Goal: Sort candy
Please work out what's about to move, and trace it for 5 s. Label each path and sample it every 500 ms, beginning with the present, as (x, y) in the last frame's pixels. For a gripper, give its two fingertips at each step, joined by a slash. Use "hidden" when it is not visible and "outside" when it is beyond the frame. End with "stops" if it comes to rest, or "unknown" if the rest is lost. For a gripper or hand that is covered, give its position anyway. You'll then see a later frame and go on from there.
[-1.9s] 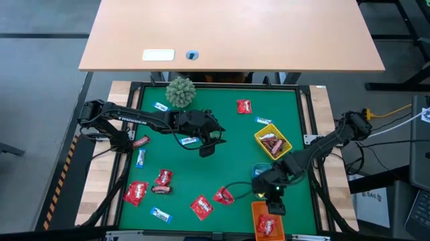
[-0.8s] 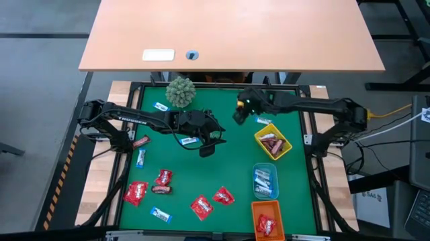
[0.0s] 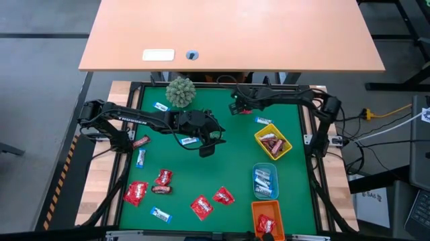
robot's right gripper: (239, 106)/(246, 104) (241, 107)/(247, 105) (239, 109)/(245, 106) (239, 109)/(245, 107) (240, 107)/(246, 104) (243, 103)/(248, 100) (243, 99)/(249, 95) (242, 104)/(247, 100) (238, 108)/(243, 104) (239, 115)/(244, 111) (238, 112)/(243, 108)

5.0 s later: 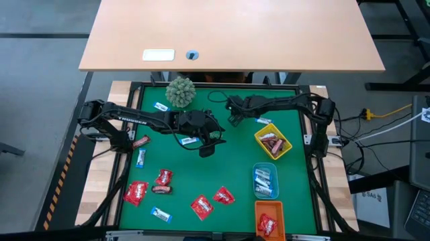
red candy packet: hidden hidden hidden (243, 104) hidden hidden (234, 169) (253, 197) (265, 215) stops
robot's right gripper: (238, 112)/(243, 108) (238, 113)/(243, 108) (241, 111)/(242, 110) (241, 109)/(241, 109) (237, 115)/(237, 115) (234, 138)/(234, 138) (237, 163)/(237, 163) (255, 198)/(255, 198) (274, 219)/(274, 218) (276, 215)/(276, 213) (268, 202)/(268, 198)

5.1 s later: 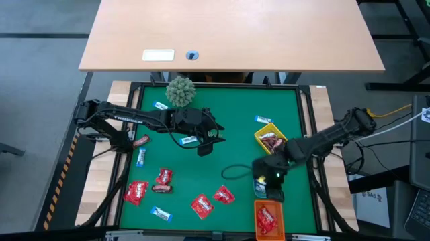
robot's right gripper: (267, 197)/(267, 193) (260, 135)/(261, 132) (259, 111)/(261, 107) (258, 119)/(262, 112) (260, 123)/(263, 114) (259, 122)/(262, 114) (260, 122)/(263, 114) (260, 121)/(263, 113) (260, 121)/(263, 112) (259, 120)/(261, 115) (259, 119)/(260, 116)

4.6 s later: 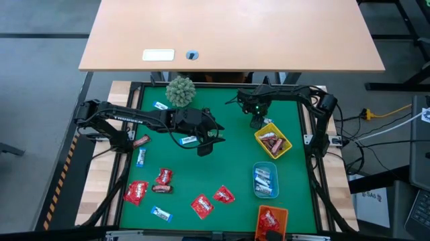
robot's right gripper: (259, 120)/(261, 115) (259, 119)/(260, 116) (260, 117)/(260, 116) (257, 113)/(257, 113) (256, 112)/(256, 112) (257, 113)/(257, 113) (255, 117)/(258, 110) stops

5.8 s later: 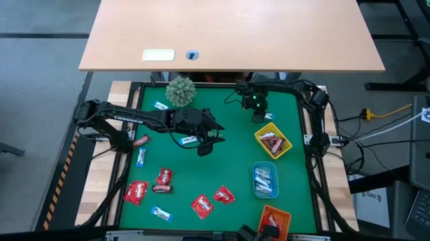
blue and white candy bar: (266, 115) (263, 114) (259, 131) (260, 160) (261, 177) stops
blue and white candy bar: (161, 214) (161, 214) (161, 214) (161, 214) (161, 214) (161, 214) (161, 214) (161, 214) (163, 215) hidden (177, 212)
robot's left gripper: (224, 130)/(225, 140) (224, 130)/(225, 140) (224, 131)/(225, 141) (224, 145)/(223, 156) (221, 159)/(218, 171) (214, 171)/(212, 182) (196, 185)/(196, 195) (177, 209)/(174, 220) (164, 211)/(160, 222) (163, 208)/(160, 218) (167, 210)/(166, 214)
robot's right gripper: (261, 117)/(262, 114) (258, 115)/(260, 112) (253, 132)/(253, 128) (262, 157)/(262, 152) (265, 177)/(263, 172) (266, 178)/(264, 173) (265, 181)/(261, 171) (265, 182)/(261, 170) (265, 182)/(261, 170) (266, 182)/(262, 170) (270, 180)/(266, 168)

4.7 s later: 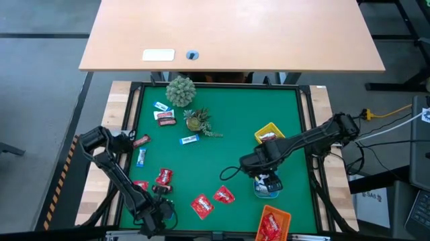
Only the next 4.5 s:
blue and white candy bar: hidden (177, 212) (204, 187) (231, 162) (247, 153) (256, 163) (255, 168) (254, 170) stops
robot's left gripper: (163, 209)/(161, 215) (173, 209)/(173, 213) (202, 188)/(202, 192) (234, 162)/(233, 166) (248, 151)/(248, 155) (256, 164)/(255, 167) stops
robot's right gripper: (268, 182)/(264, 170) (271, 178)/(267, 165) (273, 168)/(268, 155) (268, 157)/(265, 144) (266, 150)/(264, 136) (264, 162)/(259, 148) (262, 171)/(254, 159) (260, 170)/(253, 162) (257, 166)/(256, 165) (259, 166)/(259, 165)

